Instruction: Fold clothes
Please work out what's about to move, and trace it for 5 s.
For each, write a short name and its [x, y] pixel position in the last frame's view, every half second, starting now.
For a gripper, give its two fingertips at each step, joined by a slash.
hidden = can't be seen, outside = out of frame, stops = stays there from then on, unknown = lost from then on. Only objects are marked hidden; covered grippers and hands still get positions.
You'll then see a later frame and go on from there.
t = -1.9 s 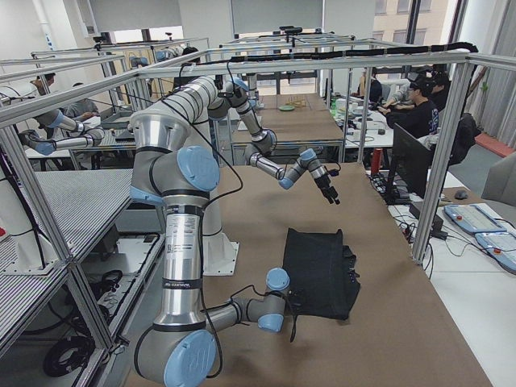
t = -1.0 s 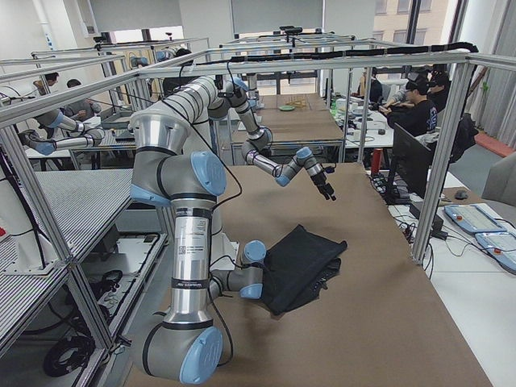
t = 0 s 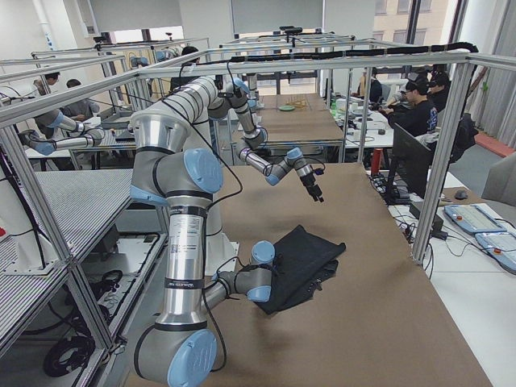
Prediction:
black garment: [295, 269] [295, 269] [295, 269] [295, 269] [295, 269] [295, 269] [296, 268] [305, 265] [313, 262] [317, 264] [321, 265]
left gripper: [261, 290]/[270, 289] [273, 291]/[281, 289] [273, 291]/[282, 289] [274, 291]/[282, 289] [274, 290]/[283, 289] [274, 291]/[283, 289] [274, 291]/[283, 289] [275, 290]/[284, 289] [277, 289]/[285, 288] [282, 287]/[291, 285] [288, 285]/[296, 283]
right gripper: [316, 201]/[322, 202] [299, 215]/[305, 216] [298, 219]/[303, 219] [298, 222]/[302, 222] [297, 226]/[300, 225] [298, 225]/[301, 225] [301, 225]/[303, 224] [321, 225]/[324, 224] [339, 224]/[342, 223] [345, 222]/[350, 223] [350, 220]/[358, 222]

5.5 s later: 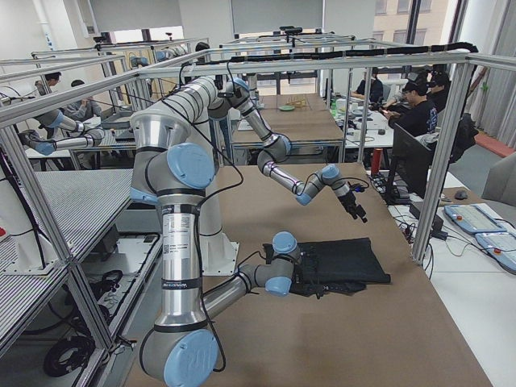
left gripper: [293, 283]/[301, 281] [303, 280]/[309, 277] [313, 278]/[318, 274] [321, 277]/[325, 272] [329, 275]/[332, 271] [328, 278]/[331, 274] [327, 281]/[330, 278] stops
right gripper: [356, 219]/[365, 222] [348, 213]/[357, 216] [341, 209]/[349, 210] [337, 207]/[345, 209] [333, 205]/[340, 207] stops

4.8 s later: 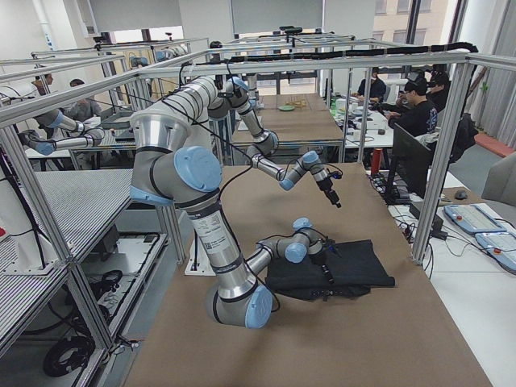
left gripper: [331, 285]/[334, 281] [330, 282]/[333, 278] [330, 280]/[333, 277] [337, 289]/[340, 286] [345, 298]/[347, 295] [352, 306]/[354, 304] [337, 306]/[340, 303] [324, 306]/[327, 302] [321, 307]/[325, 304] stops

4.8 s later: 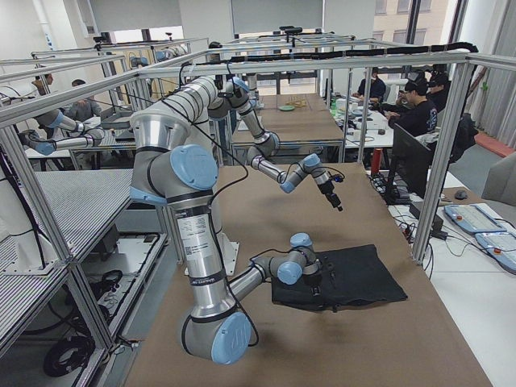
left gripper: [318, 308]/[322, 306] [320, 310]/[323, 308] [321, 312]/[324, 310] [323, 317]/[326, 316] [319, 310]/[323, 307] [309, 307]/[314, 305] [298, 309]/[304, 307] [286, 311]/[294, 309] [279, 310]/[285, 309] [273, 310]/[276, 309] [272, 299]/[275, 298]

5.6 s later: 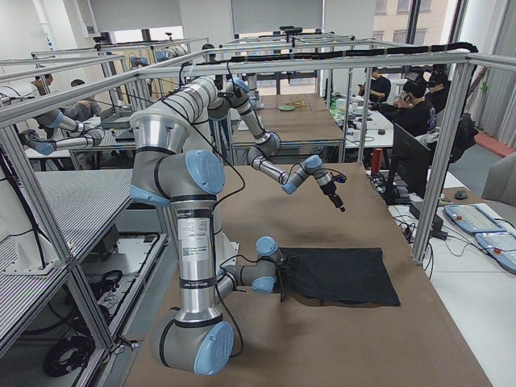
black garment: [336, 277] [336, 277] [336, 277] [336, 277] [336, 277] [336, 277] [336, 277] [329, 277] [320, 277] [313, 278] [320, 278]
left gripper: [271, 285]/[274, 285] [271, 285]/[275, 284] [272, 284]/[275, 283] [272, 283]/[276, 282] [272, 283]/[276, 282] [272, 284]/[275, 283] [271, 284]/[274, 284] [265, 280]/[268, 280] [257, 275]/[260, 274] [255, 271]/[258, 270] [275, 272]/[278, 271]
right gripper: [337, 207]/[344, 211] [314, 218]/[321, 221] [290, 229]/[298, 230] [270, 239]/[278, 239] [269, 244]/[276, 244] [269, 247]/[275, 247] [269, 248]/[273, 247] [266, 241]/[269, 240] [262, 232]/[265, 231] [264, 225]/[267, 224] [290, 225]/[293, 224]

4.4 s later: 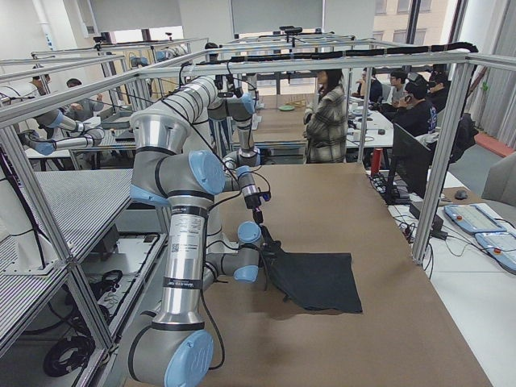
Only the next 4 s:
black garment: [312, 277] [318, 278] [324, 279] [327, 281] [329, 282] stops
left gripper: [251, 271]/[254, 270] [271, 272]/[274, 271] [291, 273]/[294, 272] [304, 278]/[307, 278] [312, 279]/[316, 278] [312, 275]/[318, 273] [313, 270]/[319, 267] [324, 277]/[331, 274] [345, 293]/[350, 289]
right gripper: [259, 225]/[262, 224] [285, 225]/[288, 224] [309, 225]/[312, 224] [312, 229]/[315, 228] [316, 230]/[320, 229] [321, 228]/[327, 227] [326, 225]/[333, 225] [333, 215]/[340, 216] [342, 198]/[345, 201]

